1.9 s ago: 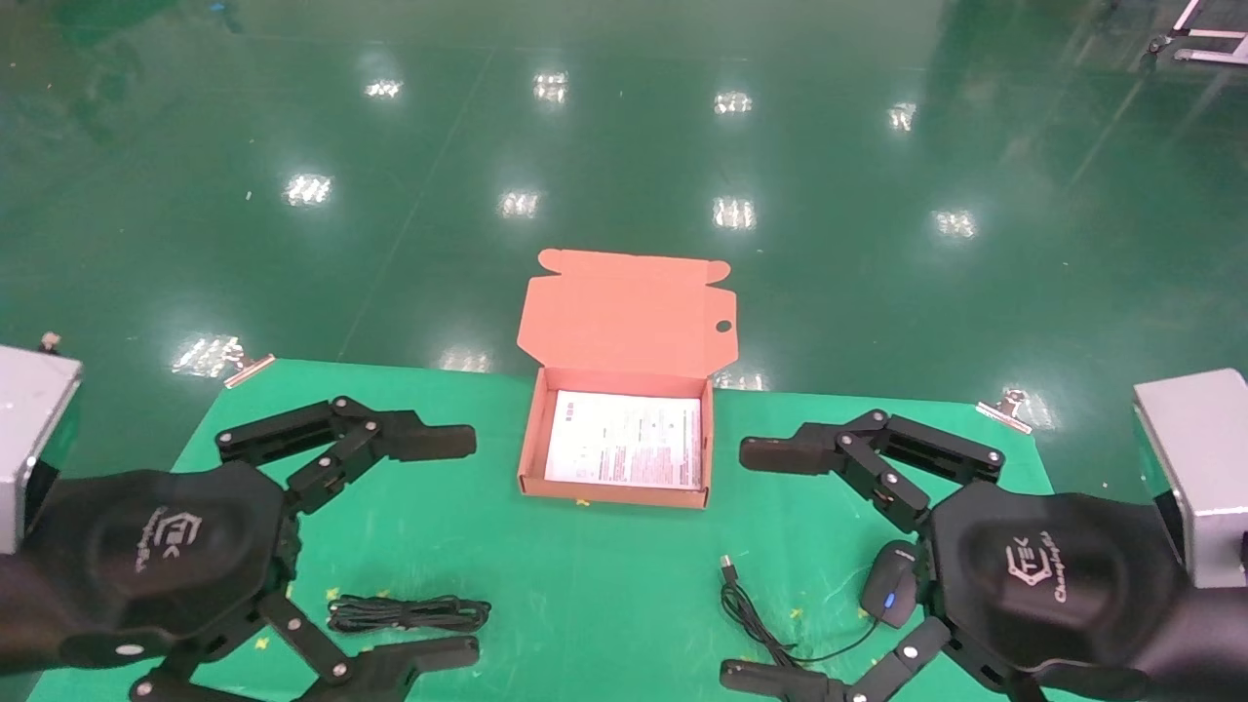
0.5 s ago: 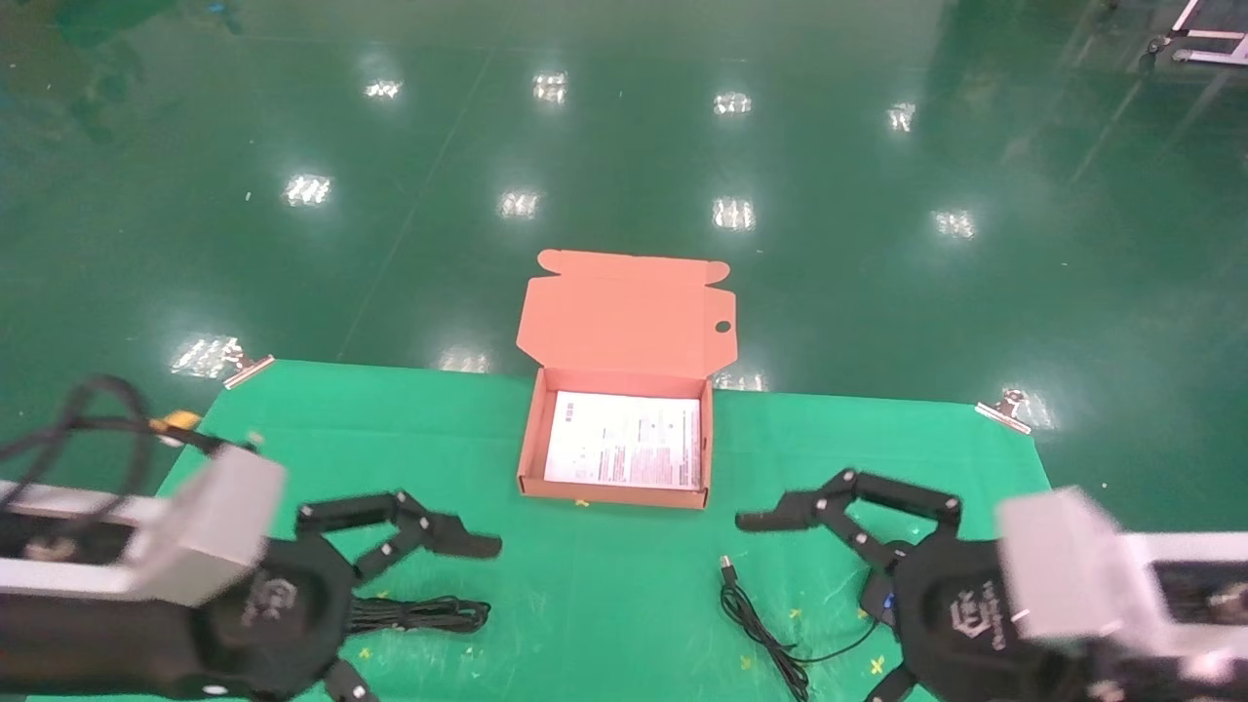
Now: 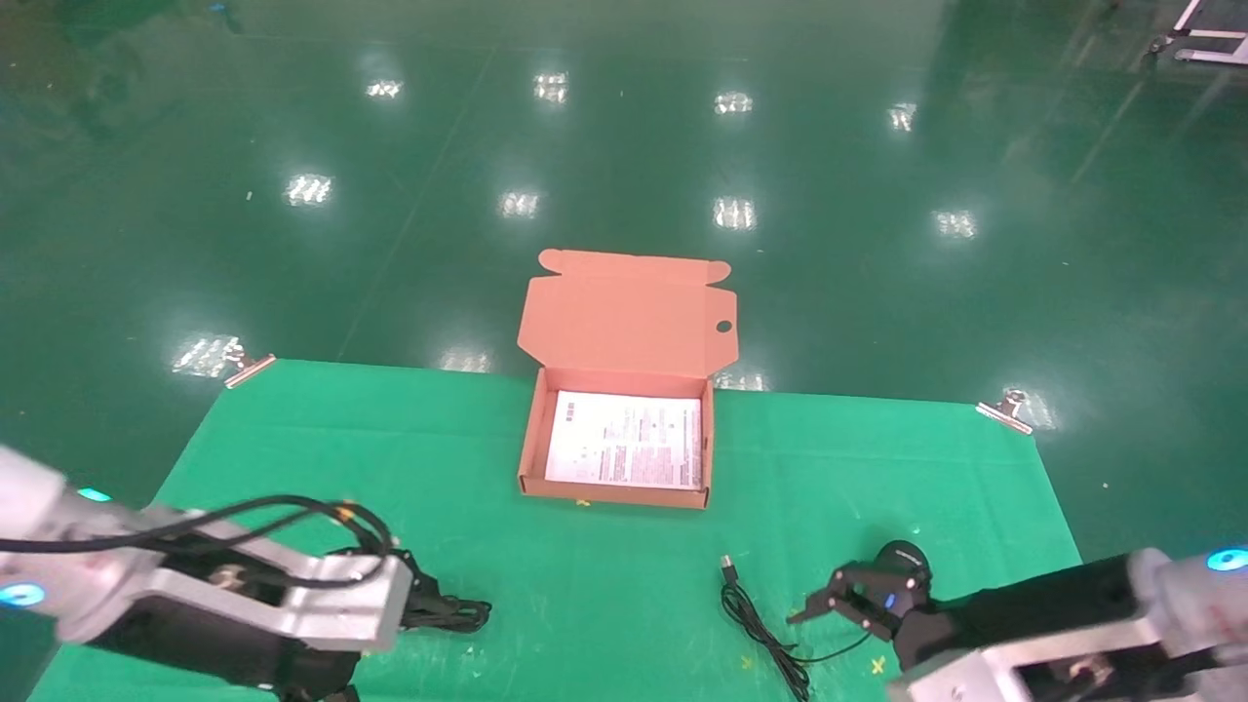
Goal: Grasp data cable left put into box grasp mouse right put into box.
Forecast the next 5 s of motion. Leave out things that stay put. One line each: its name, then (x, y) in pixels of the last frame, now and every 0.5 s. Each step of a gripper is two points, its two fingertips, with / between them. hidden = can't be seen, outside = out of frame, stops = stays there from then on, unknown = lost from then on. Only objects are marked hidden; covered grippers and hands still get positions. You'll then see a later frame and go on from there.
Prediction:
black coiled data cable: (408, 614) (408, 614) (408, 614) (408, 614) (408, 614) (408, 614) (406, 610) (403, 601) (399, 591) (402, 511) (410, 383)
black wired mouse: (893, 581) (893, 581) (893, 581) (893, 581) (893, 581) (893, 581) (893, 581) (894, 579) (895, 578) (836, 509) (737, 396)
robot's left gripper: outside/(443, 636) (380, 694)/(411, 602) (389, 675)/(403, 592) (408, 668)/(407, 592) (405, 661)/(400, 588) (396, 654)/(394, 583) (399, 646)/(398, 592) (402, 633)/(401, 608) (399, 620)/(399, 609) (383, 512)/(383, 502) (408, 330)/(408, 320)
robot's right gripper: outside/(809, 647) outside/(829, 628) (862, 680)/(829, 595) (820, 685)/(806, 601) (779, 687)/(777, 608) (768, 689)/(771, 613) (767, 682)/(768, 622) (765, 666)/(765, 639) (768, 640)/(769, 631) (797, 443)/(800, 436) (687, 208)/(690, 200)

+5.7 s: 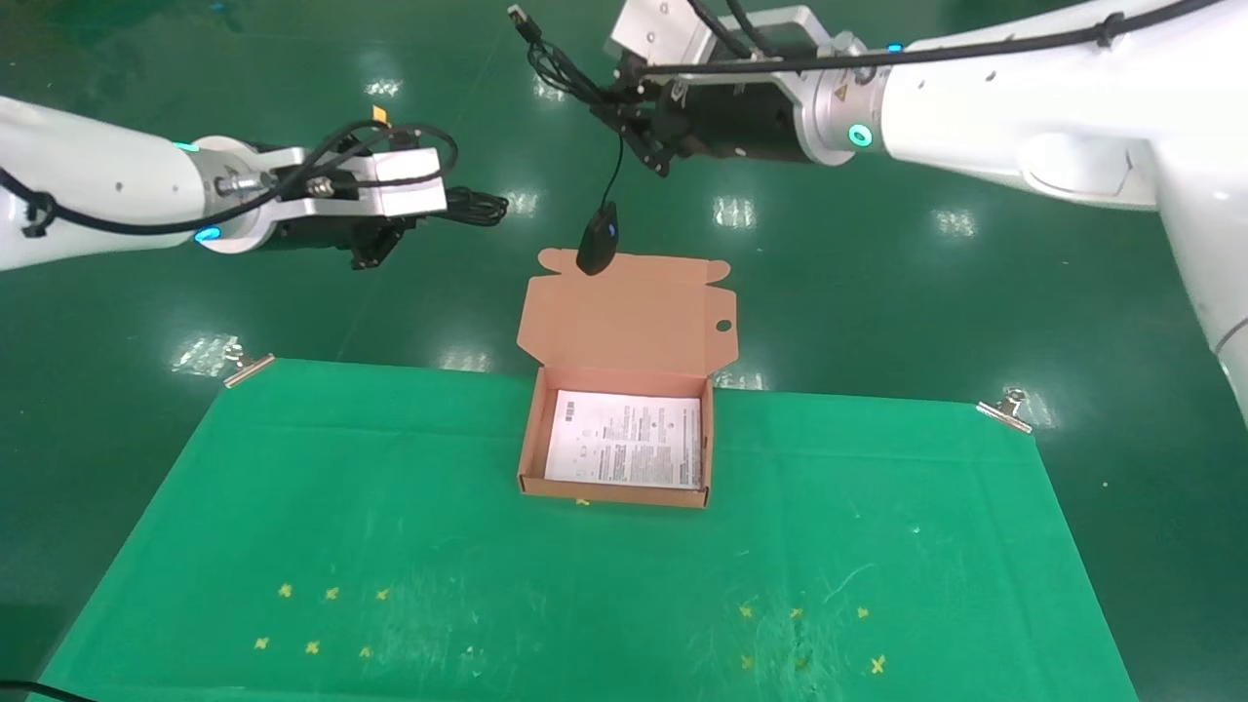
black coiled data cable: (421, 205) (396, 237) (370, 269) (365, 275) (365, 275) (365, 275) (365, 275) (367, 276) (418, 300) (521, 354) (592, 400)
black wired mouse: (599, 238) (589, 319) (579, 399) (550, 447) (579, 442) stops
robot's left gripper: (399, 232)/(397, 221) (361, 275)/(360, 264) (345, 294)/(343, 283) (344, 294)/(343, 284) (344, 294)/(343, 284) (344, 294)/(343, 284) (344, 294)/(343, 284) (344, 294)/(343, 284) (403, 316)/(402, 306) (511, 369)/(510, 360) (575, 410)/(575, 401)
robot's right gripper: (592, 126)/(595, 117) (571, 218)/(574, 210) (541, 305)/(544, 298) (537, 354)/(539, 347) (588, 406)/(591, 400) (613, 438)/(615, 432) (626, 428)/(627, 421) (628, 430)/(630, 419) (649, 398)/(658, 365) (739, 348)/(761, 286) (825, 339)/(854, 262)

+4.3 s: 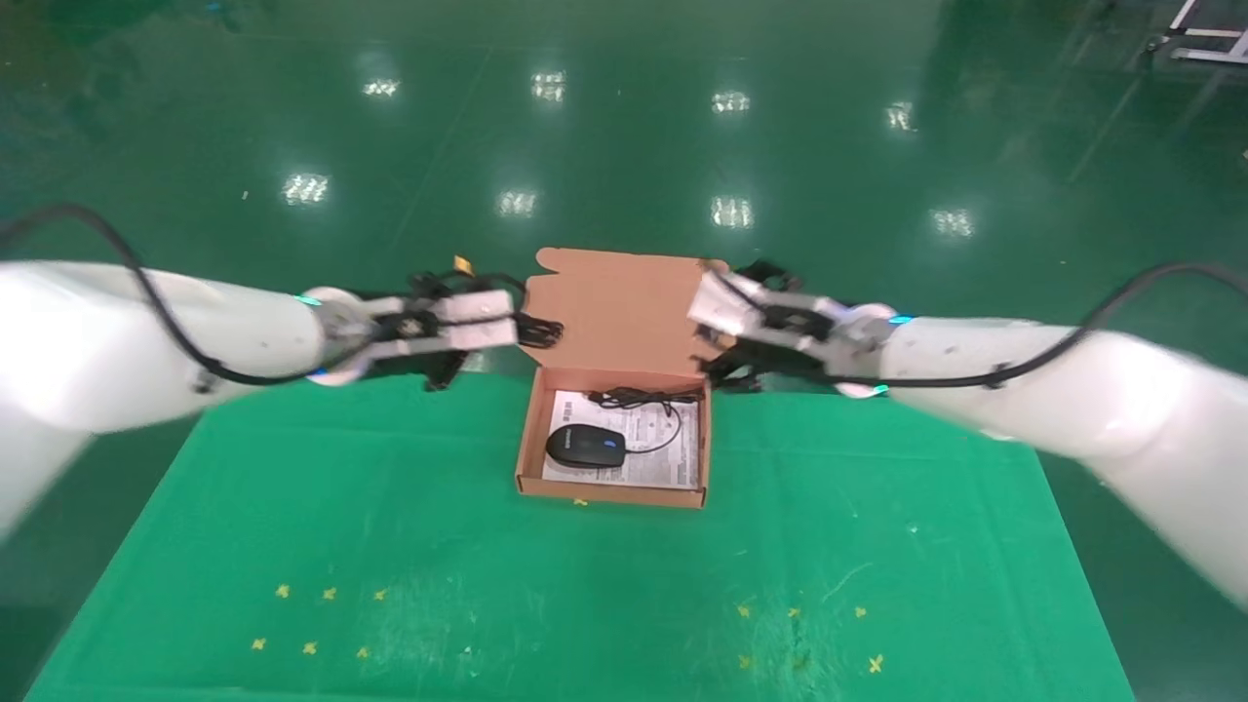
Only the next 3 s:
black coiled data cable: (486, 330) (575, 392) (609, 409) (611, 414) (617, 418) (622, 422) (626, 425)
robot's left gripper: (472, 347)/(471, 337) (555, 398)/(554, 389) (587, 420)/(587, 411) (587, 424)/(587, 411) (576, 386)/(574, 357) (553, 299)/(538, 244) (563, 382)/(532, 314)
robot's right gripper: (697, 360)/(715, 308) (796, 343)/(823, 271) (849, 332)/(880, 252) (854, 331)/(884, 250) (861, 292)/(896, 207) (862, 251)/(901, 157) (799, 368)/(835, 285)

